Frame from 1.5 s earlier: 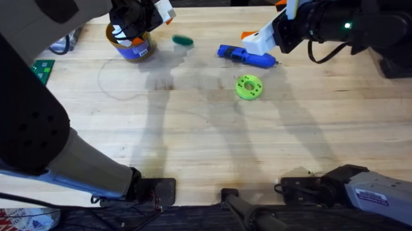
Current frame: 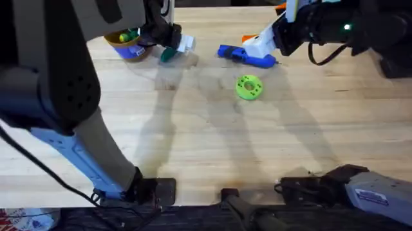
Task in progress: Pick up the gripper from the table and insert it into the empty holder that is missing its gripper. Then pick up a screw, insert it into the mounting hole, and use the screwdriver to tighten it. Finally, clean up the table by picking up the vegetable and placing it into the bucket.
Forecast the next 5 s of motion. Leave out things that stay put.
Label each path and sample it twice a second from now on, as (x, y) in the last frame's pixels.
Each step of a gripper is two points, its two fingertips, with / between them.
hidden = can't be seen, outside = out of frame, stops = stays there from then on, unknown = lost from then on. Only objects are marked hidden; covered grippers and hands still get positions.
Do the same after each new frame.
green toy cucumber: (170, 53) (163, 41) (148, 8) (116, 14) (115, 23) (115, 23) (115, 23) (115, 23) hidden hidden hidden
left gripper: (153, 45)/(186, 54) (156, 39)/(173, 44) (142, 6)/(155, 8) (110, 15)/(123, 13) (106, 33)/(135, 25) (82, 15)/(128, 6) (89, 16)/(144, 16) (152, 51)/(196, 60) (155, 56)/(198, 66) (153, 57)/(196, 65) (151, 57)/(194, 65)
right gripper: (242, 39)/(275, 9) (241, 40)/(274, 11) (240, 44)/(271, 15) (239, 44)/(271, 16) (239, 44)/(271, 16) (245, 33)/(280, 3) (268, 15)/(312, 1) (274, 45)/(317, 8) (265, 64)/(301, 31) (267, 65)/(303, 33) (269, 66)/(306, 35)

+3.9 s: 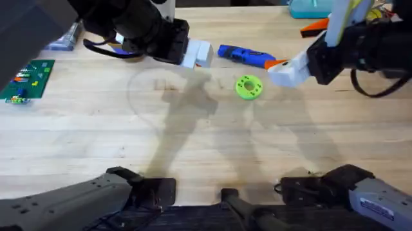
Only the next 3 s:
left gripper: (155, 56)/(198, 66) (153, 57)/(196, 65) (151, 57)/(194, 65) (147, 58)/(190, 64) (134, 59)/(176, 61) (126, 62)/(165, 63) (118, 66)/(156, 66)
right gripper: (265, 64)/(300, 31) (267, 64)/(303, 33) (269, 65)/(306, 35) (272, 67)/(310, 38) (283, 69)/(321, 48) (290, 72)/(330, 56) (297, 74)/(336, 64)

